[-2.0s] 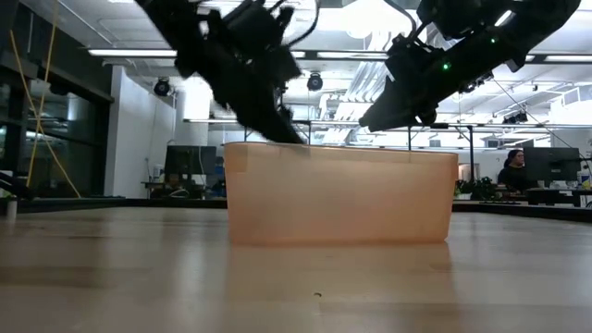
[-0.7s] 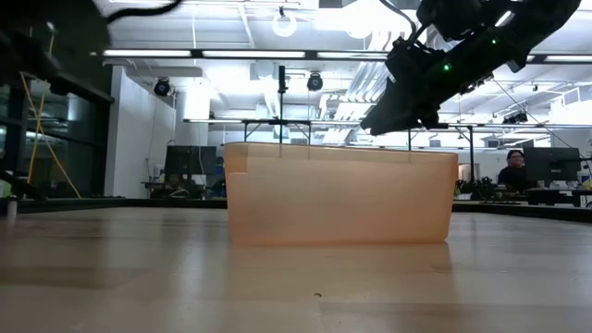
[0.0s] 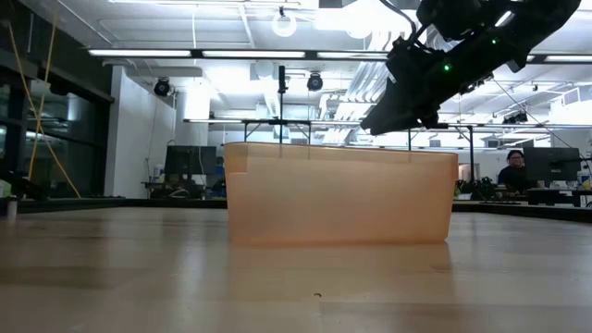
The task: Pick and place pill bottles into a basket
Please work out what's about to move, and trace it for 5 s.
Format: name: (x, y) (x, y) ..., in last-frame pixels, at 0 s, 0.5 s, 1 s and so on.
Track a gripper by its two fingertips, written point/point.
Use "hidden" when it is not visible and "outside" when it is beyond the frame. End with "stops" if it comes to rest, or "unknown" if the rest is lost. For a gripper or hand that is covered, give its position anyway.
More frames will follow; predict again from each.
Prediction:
clear bottle of yellow pills: hidden hidden hidden hidden hidden hidden hidden (17, 172) (124, 140) (197, 119) (240, 116)
robot's left gripper: outside outside outside outside outside outside outside (7, 174)/outside (139, 140)/(122, 129) (202, 117)/(189, 107) (238, 114)/(226, 107)
robot's right gripper: (361, 127)/(369, 132) (361, 127)/(369, 132) (361, 126)/(369, 133) (362, 128)/(370, 133) (362, 127)/(369, 133) (362, 127)/(370, 134) (362, 127)/(370, 134) (363, 130)/(371, 136) (364, 131)/(372, 135) (379, 141)/(390, 140) (385, 148)/(397, 146)

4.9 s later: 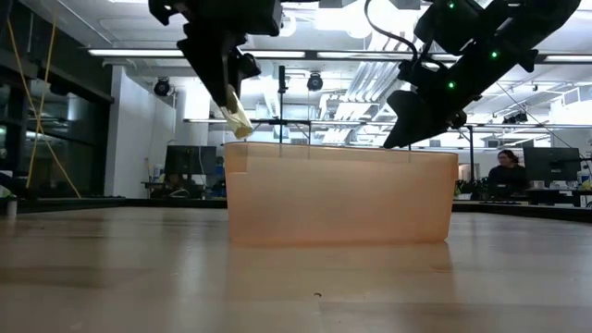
clear bottle of yellow pills: (235, 113) (260, 130) (288, 146) hidden hidden hidden hidden hidden hidden hidden hidden
robot's left gripper: (234, 113)/(223, 106) (259, 130)/(249, 127) (290, 144)/(280, 143) (289, 173)/(279, 174) (292, 177)/(277, 179) (278, 101)/(268, 95) (225, 79)/(222, 73) (162, 76)/(156, 70) (147, 83)/(141, 77) (147, 88)/(142, 83) (146, 94)/(140, 89)
robot's right gripper: (385, 147)/(397, 146) (386, 148)/(397, 147) (386, 149)/(398, 148) (387, 150)/(398, 148) (387, 150)/(398, 149) (385, 150)/(396, 149) (382, 146)/(393, 147) (353, 112)/(359, 117) (343, 59)/(337, 71) (331, 50)/(322, 66) (414, 22)/(400, 64)

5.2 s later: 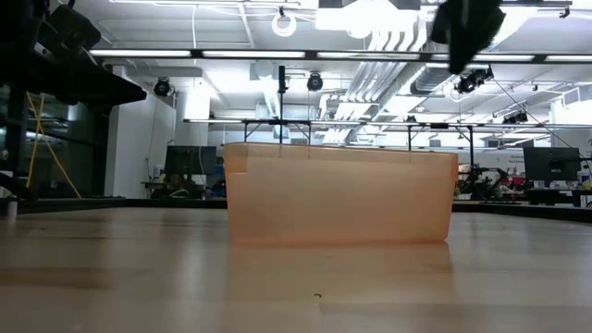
white pill bottle: hidden hidden hidden hidden hidden hidden (391, 61) (333, 144) hidden hidden hidden
robot's left gripper: (145, 96)/(140, 91) (145, 97)/(140, 92) (144, 103)/(138, 98) (144, 103)/(139, 98) (144, 105)/(139, 100) stops
robot's right gripper: (469, 28)/(452, 70) outside/(568, 131) outside/(582, 128) outside outside outside (411, 29)/(394, 45) (334, 122)/(329, 126) (339, 168)/(333, 172) (299, 119)/(294, 127) (256, 40)/(257, 44)

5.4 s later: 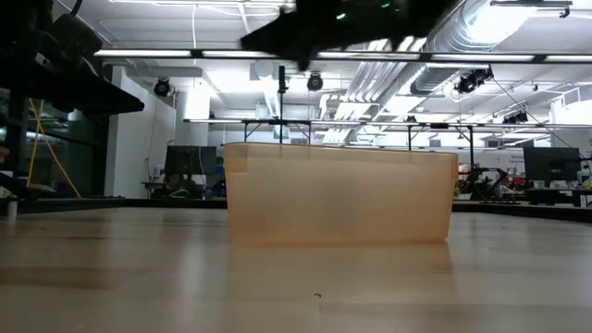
robot's left gripper: (142, 108)/(137, 103) (146, 97)/(141, 92) (149, 87)/(145, 81) (153, 89)/(150, 83) (154, 80)/(150, 74) stops
robot's right gripper: (236, 35)/(236, 35) (374, 62)/(374, 62) (421, 74)/(421, 74) (444, 77)/(443, 77) (448, 96)/(447, 96) (453, 76)/(452, 77) (461, 79)/(461, 79) (463, 80)/(463, 80) stops

